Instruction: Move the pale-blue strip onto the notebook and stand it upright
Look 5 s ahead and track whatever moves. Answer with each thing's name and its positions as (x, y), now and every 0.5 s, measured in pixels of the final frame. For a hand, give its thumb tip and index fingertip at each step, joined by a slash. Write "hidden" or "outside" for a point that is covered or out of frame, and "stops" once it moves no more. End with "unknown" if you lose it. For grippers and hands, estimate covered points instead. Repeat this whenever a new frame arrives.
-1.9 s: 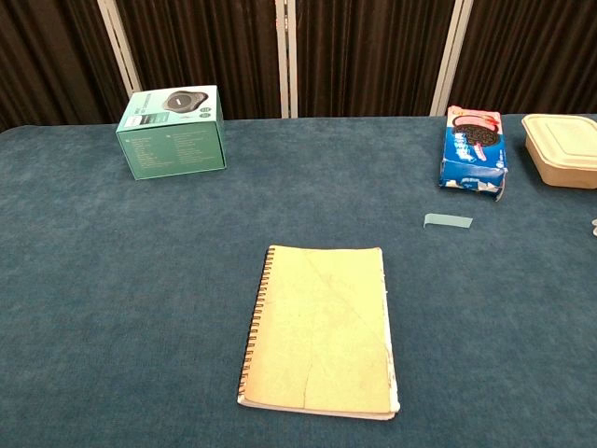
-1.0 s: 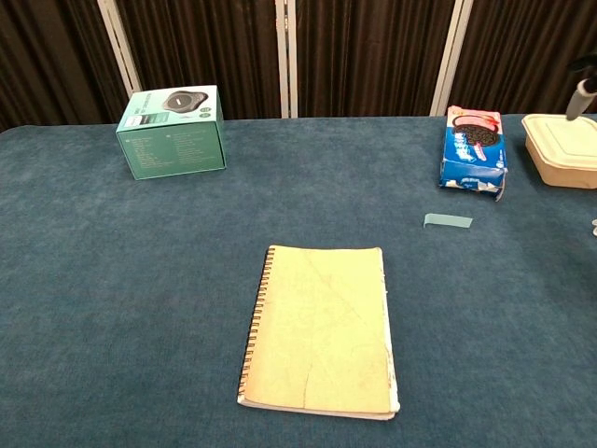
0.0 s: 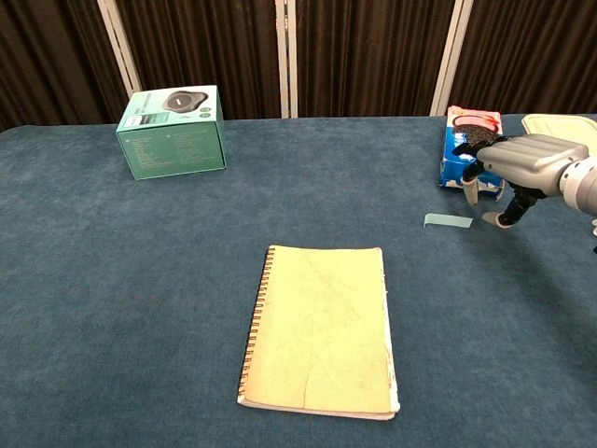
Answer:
pale-blue paper strip: (448, 220) (448, 220) (444, 215) (396, 215) (364, 292) (355, 315) stops
left robot hand: outside outside outside outside outside outside outside (36, 129)/(67, 98) (215, 189)/(251, 221) (303, 256)/(335, 282) (305, 271)/(336, 297)
right robot hand: (484, 217)/(472, 203) (465, 225)/(459, 214) (457, 213)/(458, 207) (412, 209)/(411, 203) (378, 278)/(377, 273) (356, 294)/(274, 231) (507, 172)/(439, 114) outside outside outside outside

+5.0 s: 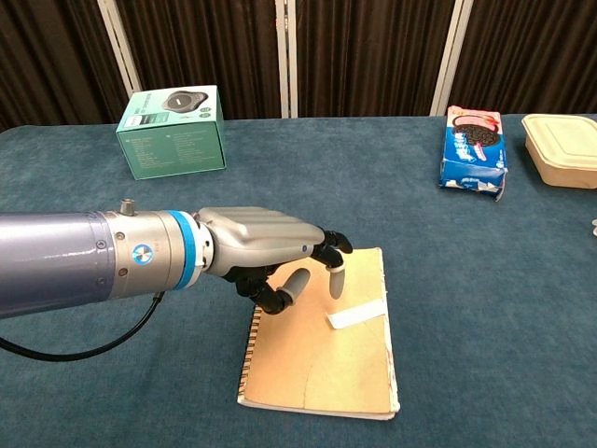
pale-blue paper strip: (356, 315) (356, 315) (346, 309) (337, 311) (333, 313) stops
left robot hand: (305, 271)/(336, 297) (306, 291)/(335, 317) (300, 300)/(328, 327) (295, 293)/(325, 318) (291, 298)/(319, 321) (285, 303)/(313, 324) (286, 301)/(315, 321) (289, 300)/(319, 320) (288, 305)/(318, 326) outside outside

